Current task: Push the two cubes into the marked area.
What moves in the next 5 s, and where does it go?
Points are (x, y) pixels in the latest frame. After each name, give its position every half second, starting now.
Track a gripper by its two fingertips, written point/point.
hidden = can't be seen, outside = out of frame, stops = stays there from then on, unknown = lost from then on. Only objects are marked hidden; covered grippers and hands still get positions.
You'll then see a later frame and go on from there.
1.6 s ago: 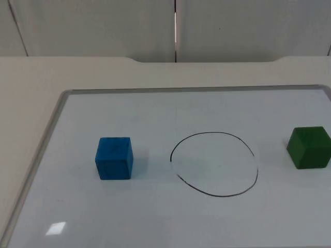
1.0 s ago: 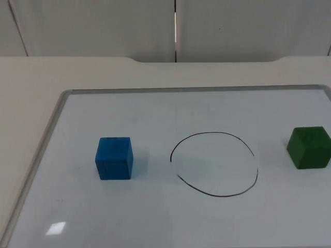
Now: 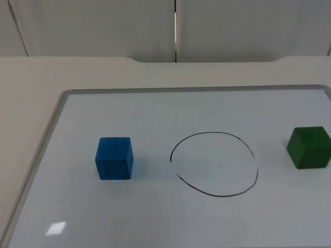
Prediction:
blue cube: (114, 158) (114, 158) (114, 158) (114, 158) (114, 158) (114, 158) (114, 158) (121, 158) (122, 158) (130, 158) (136, 157)
robot's left gripper: outside outside/(6, 155) (9, 157)/(24, 152) (39, 142)/(39, 142) (65, 138)/(65, 138) (71, 152)/(71, 152) (81, 161)/(81, 161) (102, 166)/(102, 166) (102, 165)/(102, 165) (112, 164)/(112, 164) (114, 164)/(114, 164)

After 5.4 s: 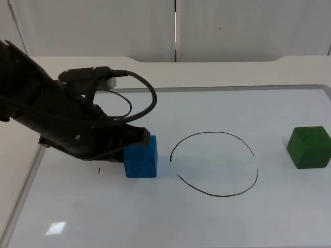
blue cube: (141, 156) (142, 156) (144, 156) (150, 157) (156, 157) (163, 157) (175, 156) (177, 154) (177, 154) (181, 154) (184, 154)
robot's left gripper: (122, 160)/(122, 160) (123, 155)/(123, 155) (125, 157)/(125, 157) (126, 163)/(126, 163) (138, 163)/(138, 163) (146, 163)/(146, 163) (157, 163)/(157, 163) (160, 156)/(160, 156) (157, 155)/(157, 155) (161, 162)/(161, 162) (168, 162)/(168, 162)

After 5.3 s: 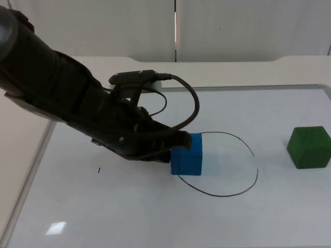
blue cube: (187, 154) (192, 154) (197, 155) (202, 156) (204, 157) stops
robot's left gripper: (170, 160)/(170, 160) (175, 158)/(175, 158) (180, 156)/(180, 156) (187, 159)/(187, 159) (175, 140)/(175, 140) (164, 11)/(164, 11) outside outside outside outside outside

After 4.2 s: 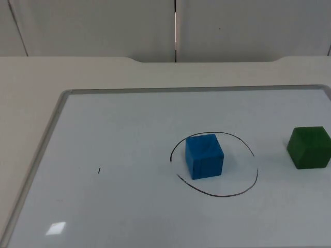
green cube: (310, 148) (310, 148) (310, 148) (310, 148) (310, 148) (310, 148) (310, 148) (310, 148) (310, 148) (306, 148) (302, 149)

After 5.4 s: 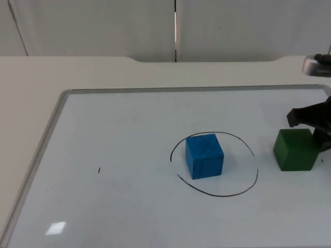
green cube: (296, 150) (290, 151) (282, 152) (275, 153) (269, 154) (259, 155) (251, 156) (242, 156) (236, 157) stops
robot's right gripper: (328, 143)/(328, 143) (324, 147)/(324, 147) (311, 147)/(311, 147) (311, 149)/(311, 149) (300, 151)/(300, 151) (294, 151)/(294, 151) (282, 150)/(283, 150) (277, 149)/(277, 149) (268, 145)/(268, 145) (290, 71)/(290, 71) outside

